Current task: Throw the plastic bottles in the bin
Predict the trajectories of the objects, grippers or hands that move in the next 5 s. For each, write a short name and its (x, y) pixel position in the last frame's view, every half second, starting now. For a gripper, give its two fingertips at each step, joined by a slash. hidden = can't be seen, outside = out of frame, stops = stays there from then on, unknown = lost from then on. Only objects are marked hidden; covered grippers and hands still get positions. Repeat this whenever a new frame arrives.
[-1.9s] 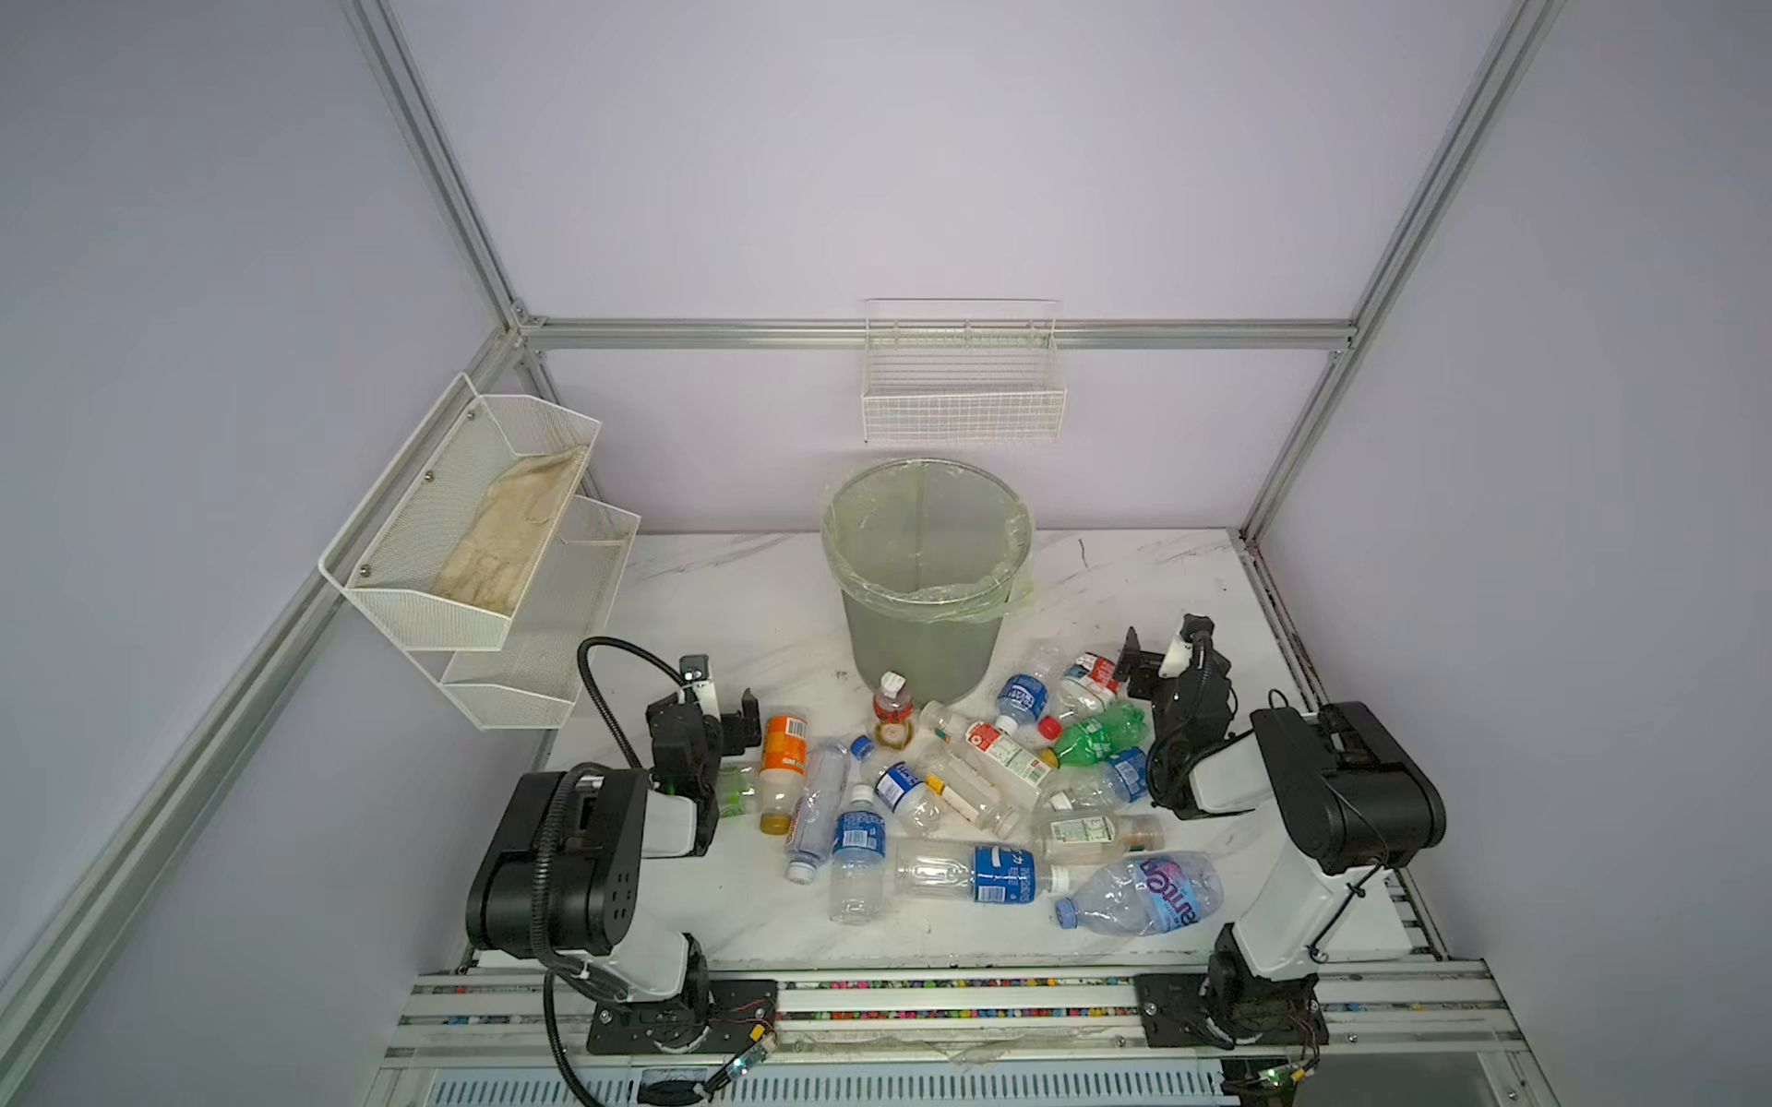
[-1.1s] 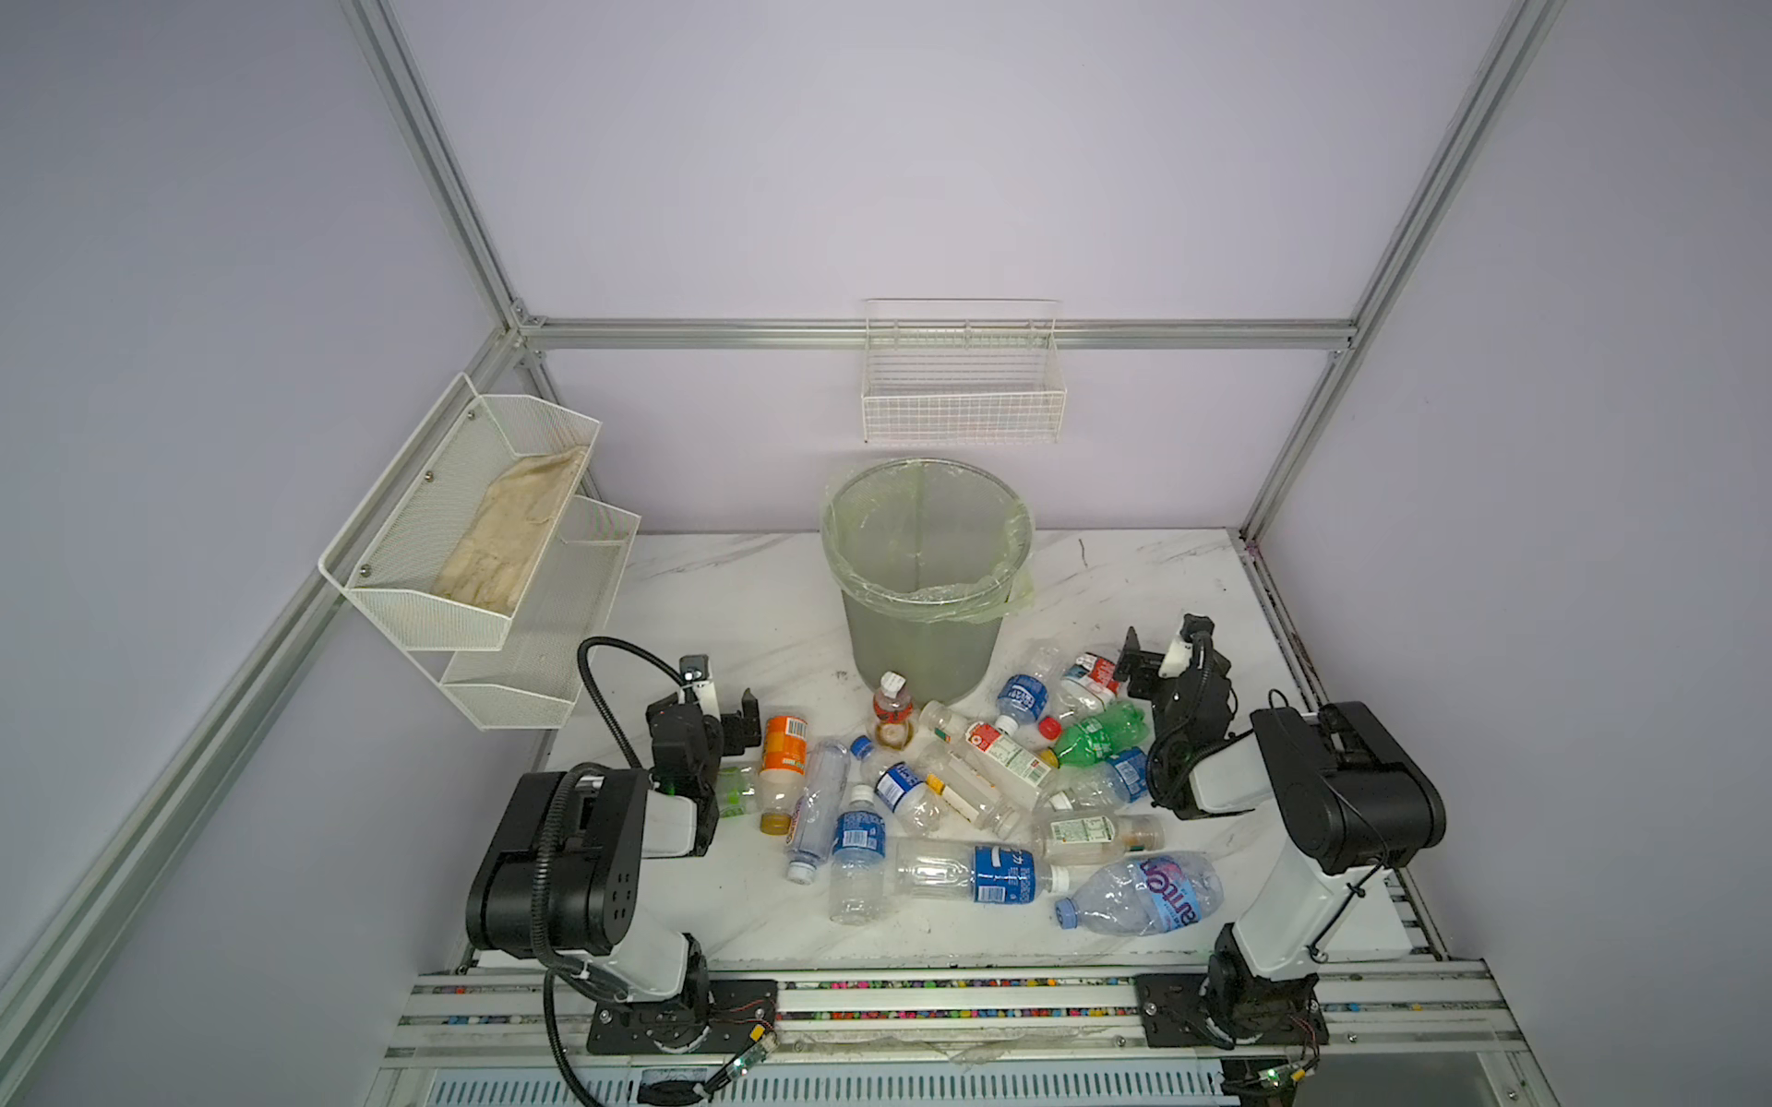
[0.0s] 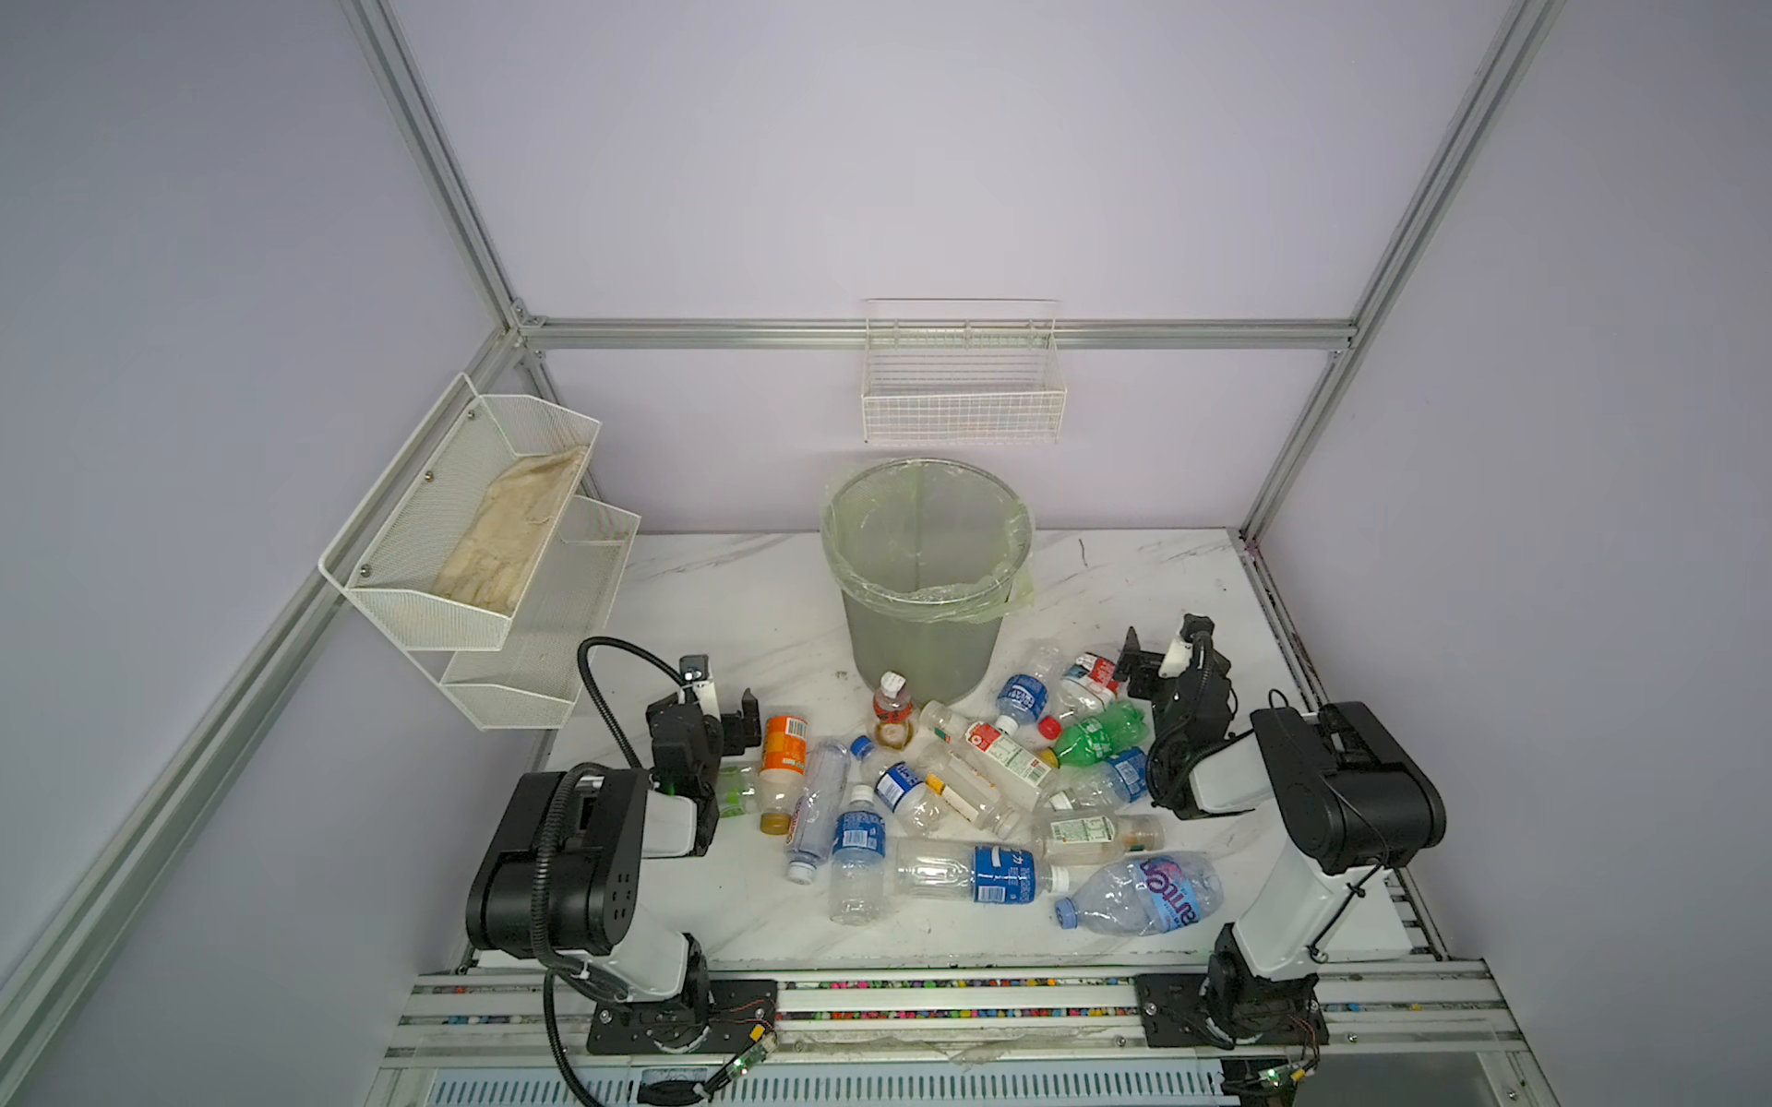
robot's left gripper: (679, 695)/(747, 692) (679, 695)/(747, 692) (679, 695)/(747, 692) (679, 695)/(747, 692) (679, 695)/(747, 692) (679, 695)/(747, 692) (679, 695)/(747, 692) (679, 695)/(747, 692) (679, 695)/(747, 693) (650, 671)/(723, 660) (699, 607)/(778, 602)
robot's right gripper: (1131, 630)/(1196, 640) (1131, 630)/(1196, 640) (1131, 630)/(1196, 640) (1130, 630)/(1196, 639) (1130, 630)/(1196, 639) (1130, 630)/(1196, 639) (1130, 630)/(1196, 639) (1130, 630)/(1196, 639) (1130, 630)/(1196, 639) (1150, 577)/(1221, 587) (1114, 565)/(1158, 587)

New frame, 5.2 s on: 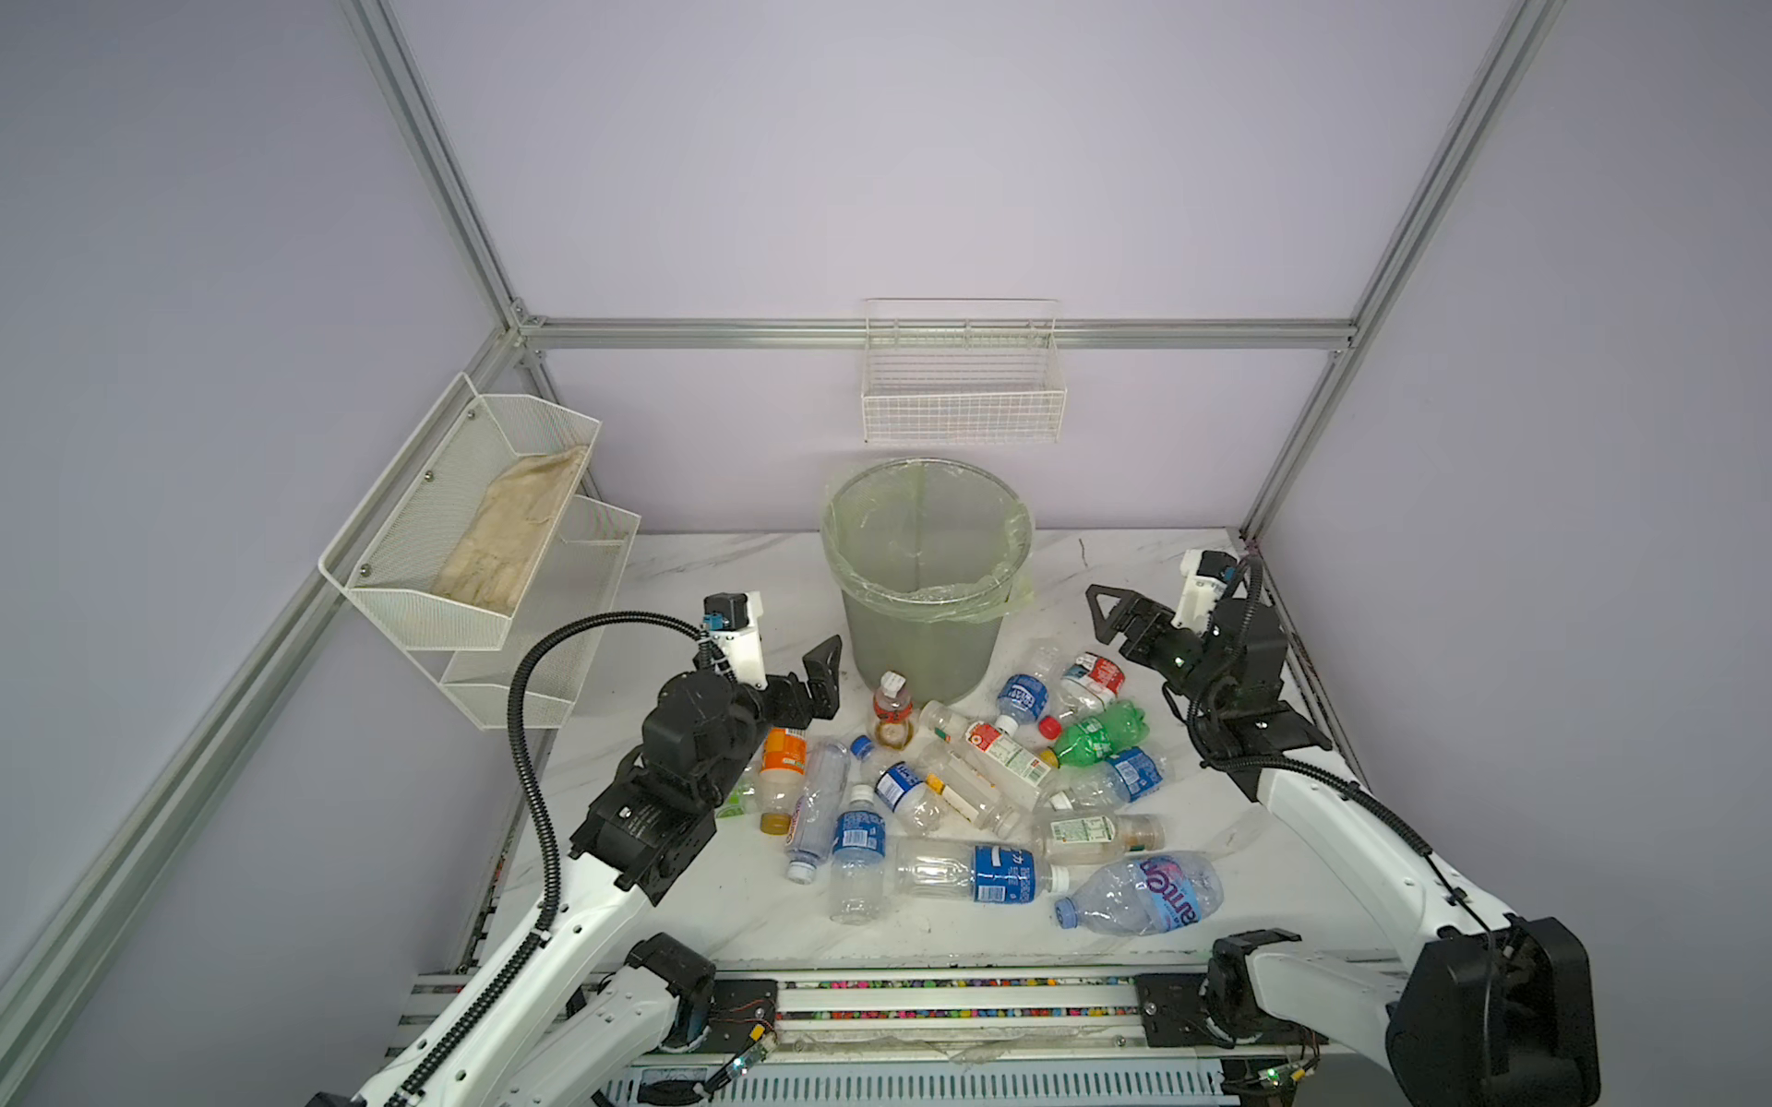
small bottle with red label: (891, 711) (891, 711) (892, 713) (893, 715) (894, 717) (894, 717) (894, 707) (878, 678) (835, 662) (825, 622) (916, 546)
robot's left gripper: (760, 635)/(836, 640) (834, 685)/(905, 694) (853, 705)/(919, 715) (851, 717)/(917, 726) (858, 714)/(921, 723) (871, 704)/(915, 710) (877, 695)/(912, 701) (864, 660)/(902, 664) (805, 661)/(848, 663) (811, 611)/(857, 619) (903, 535)/(948, 553)
robot's right gripper: (1089, 590)/(1133, 610) (1057, 609)/(1099, 625) (1066, 609)/(1111, 623) stops

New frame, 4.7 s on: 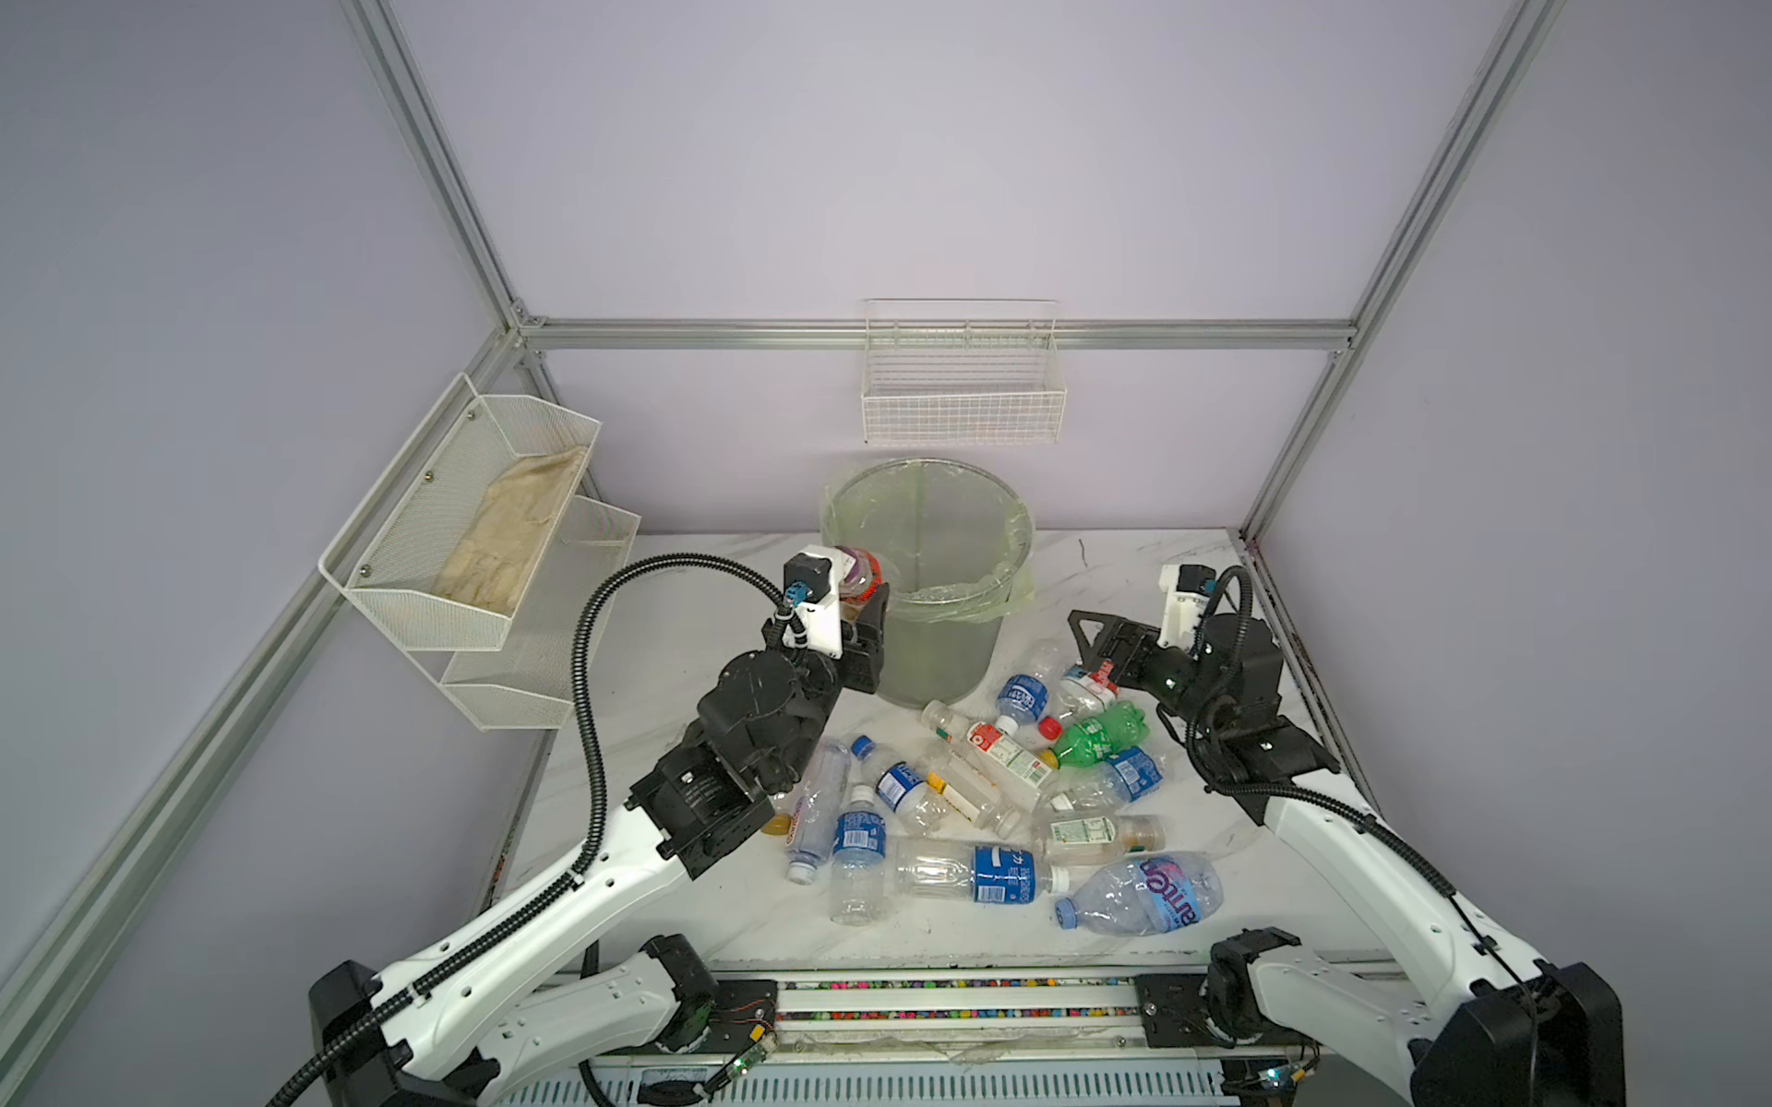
small bottle with red label: (853, 587) (947, 526) hidden hidden hidden hidden hidden hidden hidden hidden hidden
tall clear bottle with red and white label: (988, 750) (988, 750) (988, 750) (988, 750) (988, 750) (988, 750) (988, 750) (989, 750) (994, 748) (999, 745) (1008, 711)
robot's left gripper: (836, 575)/(883, 587) (929, 517)/(973, 536) (910, 482)/(987, 512) (828, 441)/(928, 470) (754, 591)/(845, 605) (744, 683)/(824, 682) (742, 705)/(820, 702) stops
robot's right gripper: (1070, 616)/(1115, 627) (1071, 618)/(1116, 628) (1070, 625)/(1115, 634) (1066, 627)/(1111, 635) (1023, 655)/(1070, 643) (999, 711)/(1047, 695) (990, 744)/(1034, 733) (984, 766)/(1027, 755) (980, 769)/(1022, 759) (985, 769)/(1019, 762) (995, 737)/(1028, 731)

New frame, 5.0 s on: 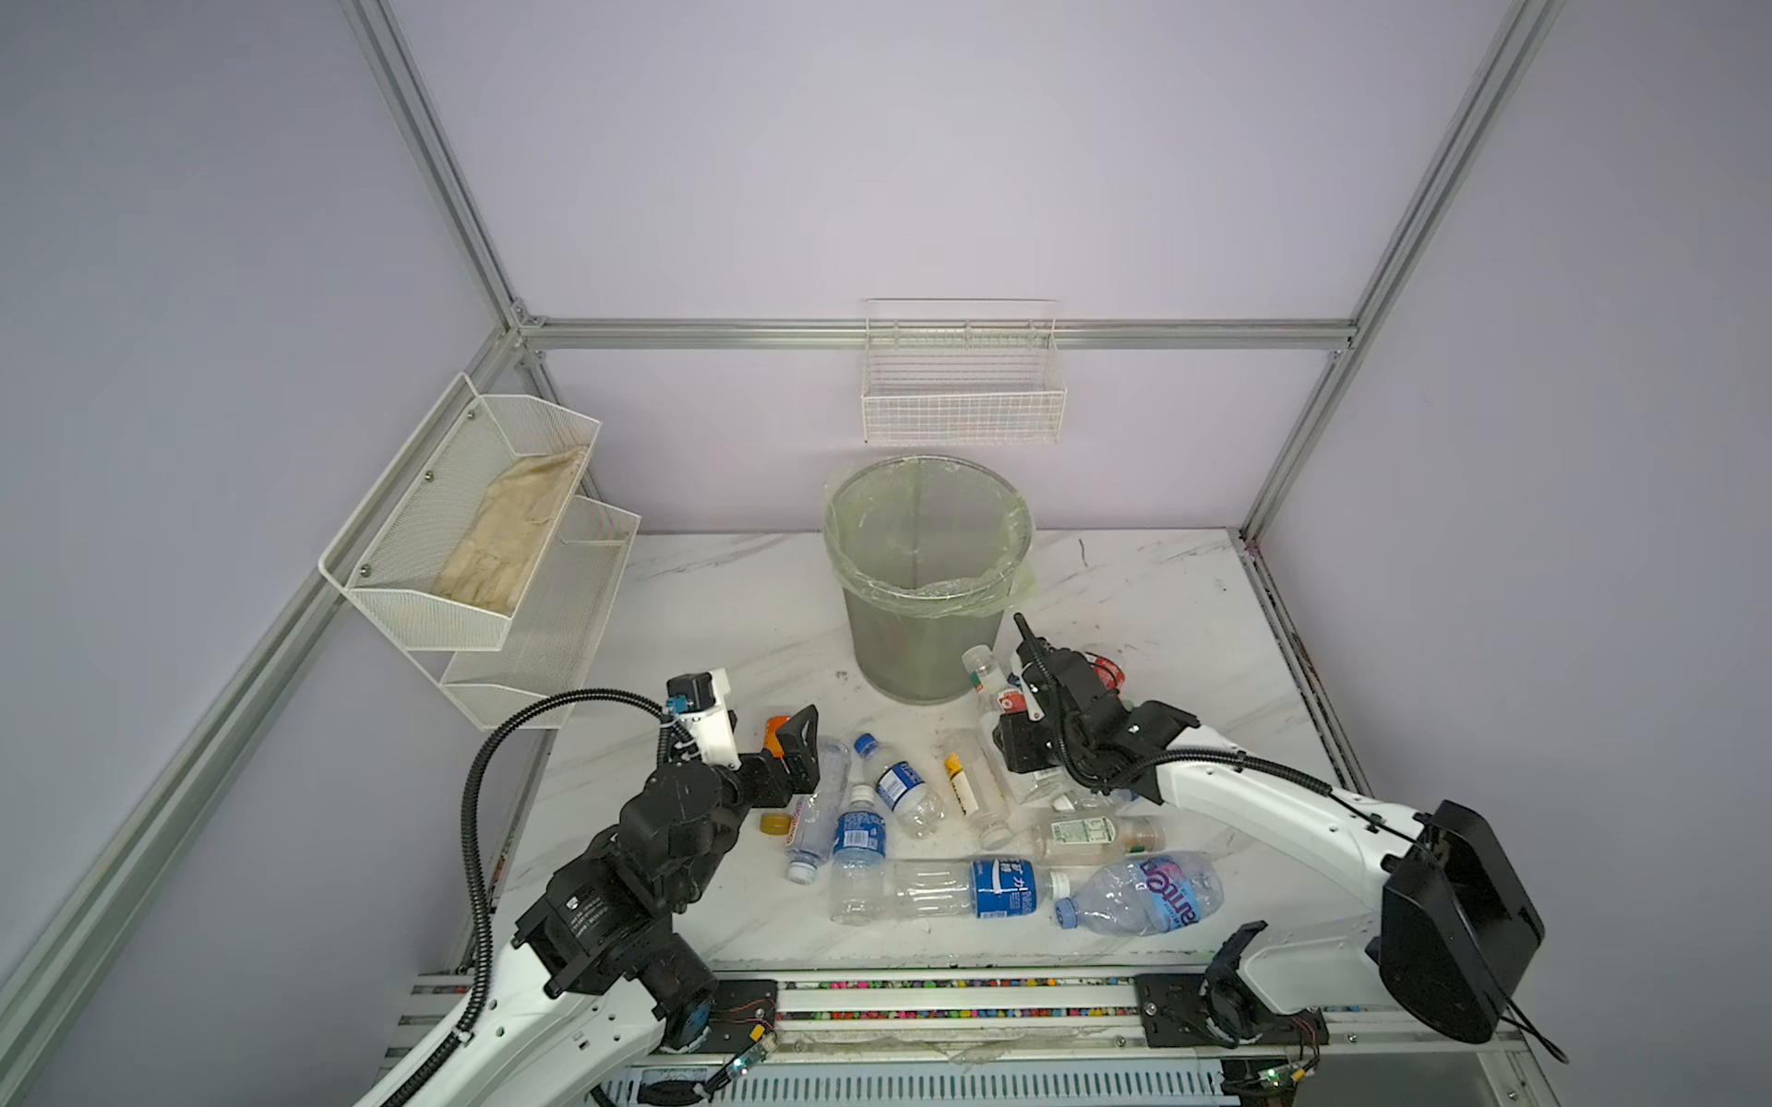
tall clear bottle with red and white label: (1008, 711) (1063, 656) (1078, 589) (1032, 504) hidden hidden hidden hidden hidden hidden hidden
robot's left gripper: (738, 714)/(815, 710) (747, 715)/(823, 714) (750, 716)/(826, 715) (752, 717)/(827, 716) (753, 717)/(828, 718) (748, 720)/(823, 720) (791, 734)/(864, 748) (872, 804)/(934, 854) (927, 844)/(974, 915) (949, 857)/(989, 932) (956, 861)/(992, 937)
robot's right gripper: (995, 737)/(1028, 731) (1036, 690)/(1071, 689) (1077, 617)/(1114, 617) (1024, 511)/(1061, 506) (903, 508)/(971, 494) (923, 470)/(999, 455) (964, 494)/(1040, 476) (990, 623)/(1049, 593) (999, 644)/(1057, 614) (1005, 650)/(1062, 620) (1017, 645)/(1074, 619)

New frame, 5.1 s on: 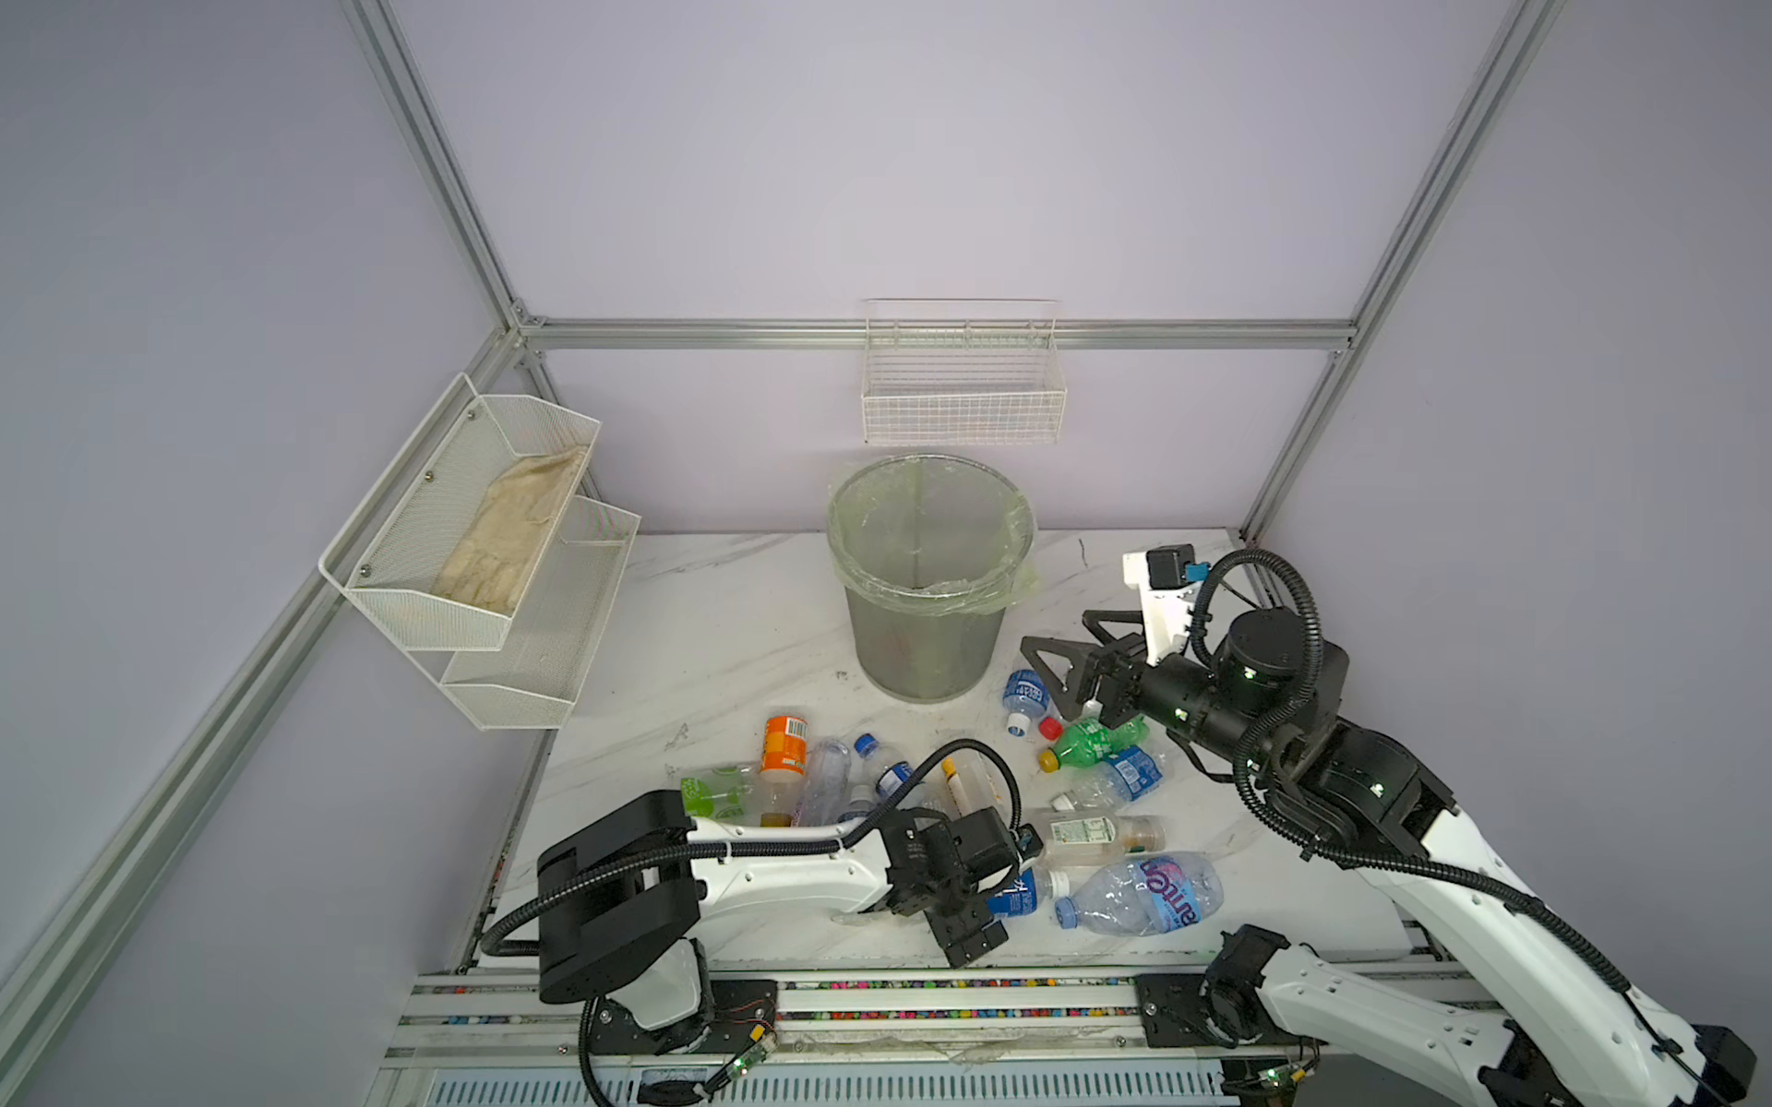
tall bottle with blue label and white cap: (975, 894) (975, 894) (975, 888) (963, 866) (924, 816) (840, 723) (814, 659) (855, 630) (884, 577) (909, 505) (958, 545)
robot's left gripper: (952, 866)/(988, 941) (954, 867)/(987, 937) (964, 871)/(984, 914) (959, 843)/(980, 884) (936, 794)/(961, 833) (877, 718)/(914, 751) (787, 648)/(834, 674) (830, 629)/(878, 653) (871, 567)/(914, 587) (893, 495)/(933, 510) (871, 449)/(955, 475)
robot's right gripper: (1022, 644)/(1078, 620) (1030, 648)/(1087, 625) (1039, 652)/(1095, 629) (1029, 646)/(1089, 626) (1052, 605)/(1119, 599) (1113, 579)/(1186, 598) (1117, 587)/(1191, 610) stops

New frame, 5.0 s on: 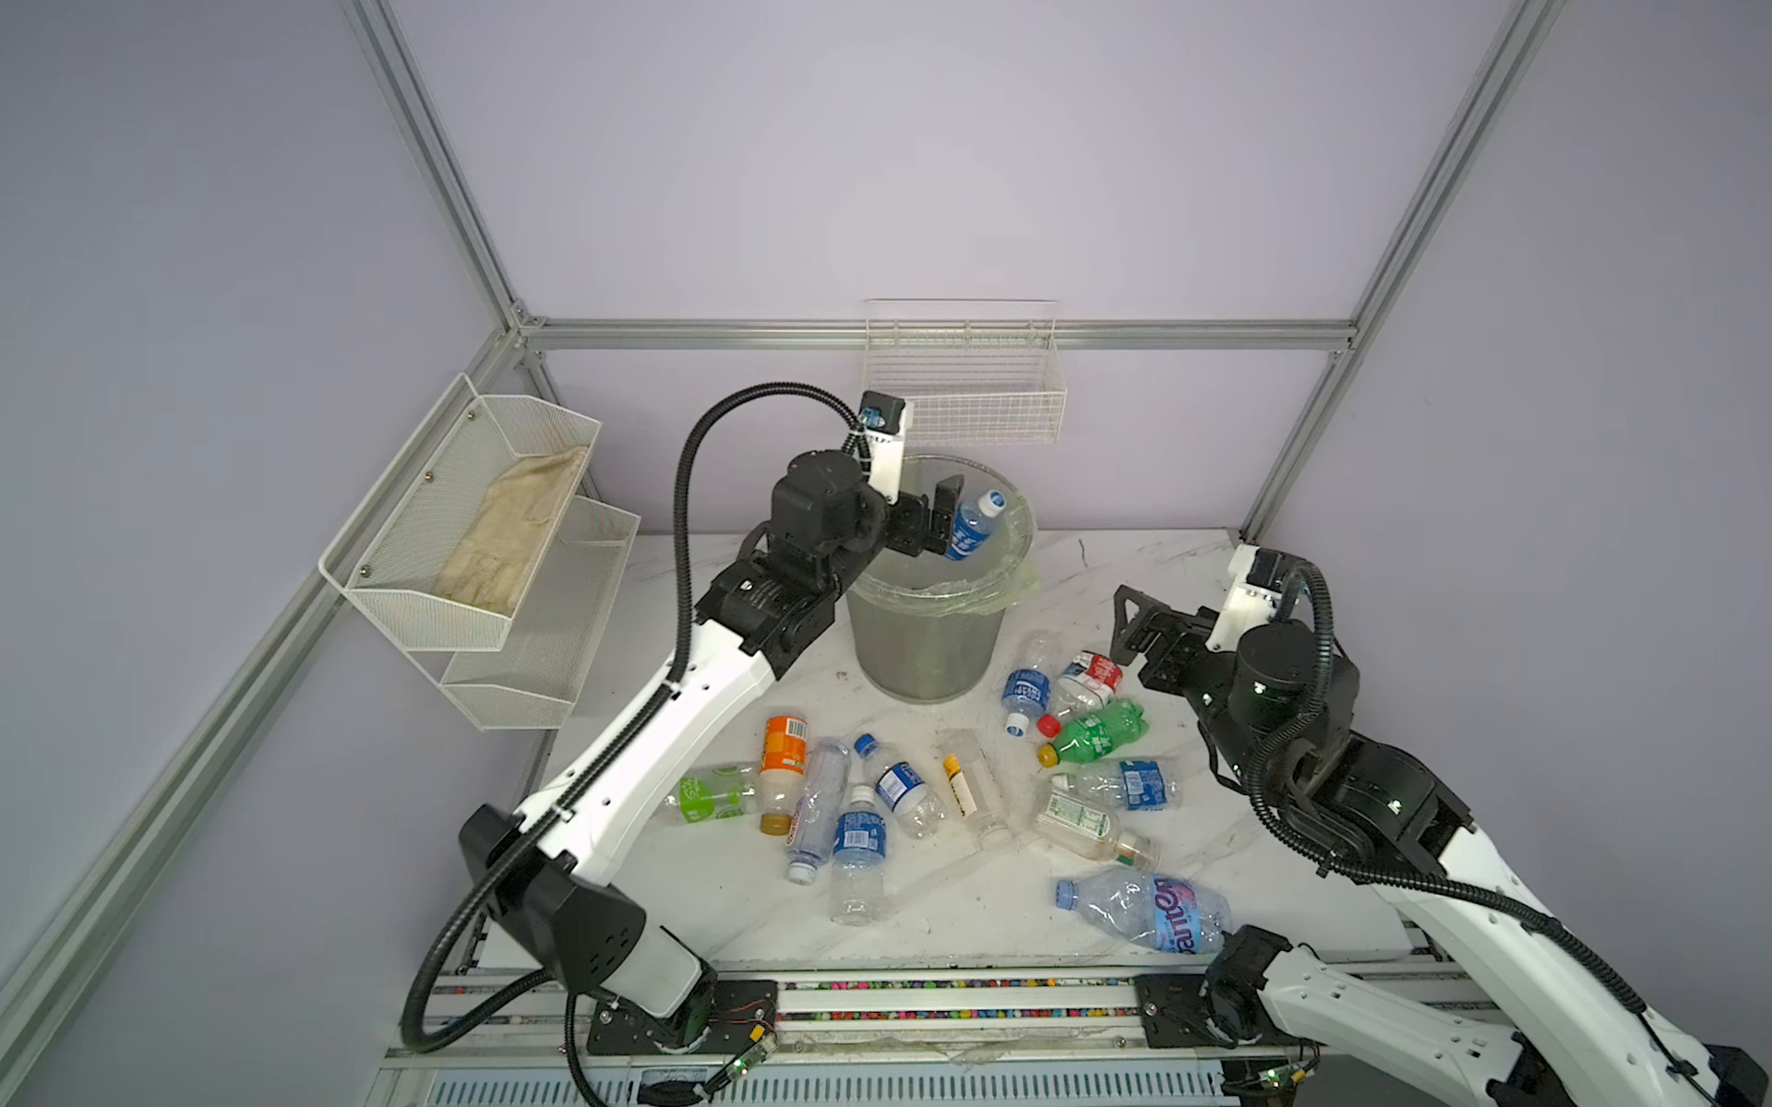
large bottle with pink and blue label: (1146, 911) (1146, 911) (1146, 911) (1146, 911) (1146, 911) (1150, 914) (1152, 918) (1153, 919) (1152, 918) (1136, 888) (1103, 817)
robot's left gripper: (877, 452)/(959, 477) (828, 446)/(921, 481) (953, 620)/(1018, 703) (1041, 751)/(1079, 842) (1082, 848)/(1100, 936) (1111, 884)/(1117, 969) (1117, 878)/(1123, 964) (1133, 872)/(1135, 956) (1129, 896)/(1130, 949) (1111, 847)/(1117, 894) (1061, 794)/(1074, 835)
robot's right gripper: (1119, 590)/(1194, 611) (1108, 592)/(1183, 612) (1108, 576)/(1185, 597) (1141, 548)/(1219, 574) (1182, 540)/(1260, 571) (1184, 541)/(1263, 572) stops

